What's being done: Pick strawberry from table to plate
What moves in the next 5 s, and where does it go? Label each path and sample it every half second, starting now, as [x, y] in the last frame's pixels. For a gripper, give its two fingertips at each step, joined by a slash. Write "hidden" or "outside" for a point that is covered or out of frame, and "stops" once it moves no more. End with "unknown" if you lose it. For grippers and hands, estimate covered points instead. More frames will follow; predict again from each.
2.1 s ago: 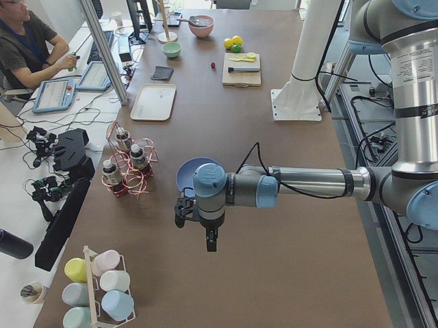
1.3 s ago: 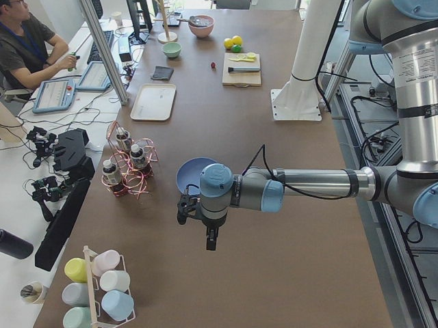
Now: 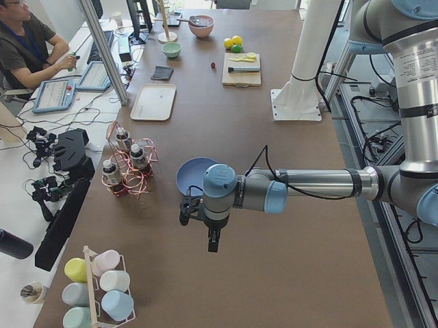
blue plate: [199, 178] [199, 178] [199, 178] [199, 178] [199, 178] [200, 178] [201, 178] [202, 166] [202, 146] [202, 125] [207, 114]
robot's left gripper: [213, 248]/[215, 223] [213, 248]/[215, 223] [213, 246]/[216, 221] [210, 242]/[213, 218] [191, 220]/[194, 199] [192, 208]/[195, 189] [196, 209]/[200, 194] [200, 200]/[200, 196] [201, 185]/[202, 184] [201, 151]/[201, 150] [206, 125]/[206, 124]
robot's right gripper: [217, 5]/[215, 0] [216, 5]/outside [214, 11]/[214, 7] [213, 25]/[214, 21] [214, 27]/[213, 23] [216, 18]/[213, 13] [216, 15]/[214, 10] [215, 18]/[213, 14] [212, 28]/[210, 23] [210, 43]/[209, 37] [207, 57]/[206, 51]

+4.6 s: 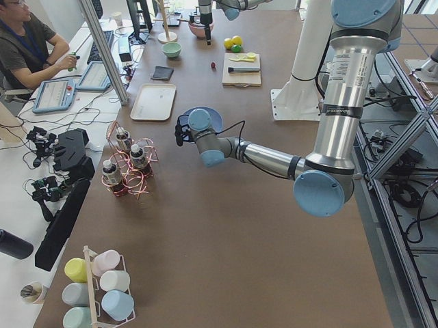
blue plate: [203, 122] [207, 113] [212, 104] [216, 100] [219, 101] [221, 103] stops
robot's left gripper: [202, 146]/[201, 145] [208, 122]/[208, 121] [216, 112]/[216, 111] [222, 113]/[222, 112] [224, 115]/[224, 114] [226, 118]/[226, 117] [224, 120]/[221, 110] [208, 124]/[207, 111] [202, 130]/[202, 116] stops
robot's right gripper: [210, 45]/[209, 40] [207, 59]/[206, 53] [210, 66]/[209, 59] [212, 69]/[211, 62] [212, 69]/[212, 66] [213, 66]/[212, 64] [212, 71]/[212, 69] [218, 84]/[218, 82] [221, 98]/[222, 96] [222, 103]/[222, 100] [220, 107]/[221, 104]

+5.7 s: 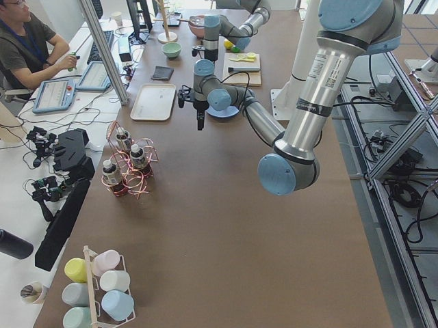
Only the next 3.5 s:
robot's left gripper: [199, 131]/[199, 117] [190, 144]/[192, 129] [182, 170]/[188, 152] [183, 198]/[191, 178] [187, 223]/[196, 200] [193, 232]/[201, 209] [191, 236]/[199, 212] [191, 239]/[200, 215]
robot's right gripper: [209, 81]/[211, 76] [204, 43]/[205, 39] [209, 18]/[207, 13] [214, 1]/outside outside stops

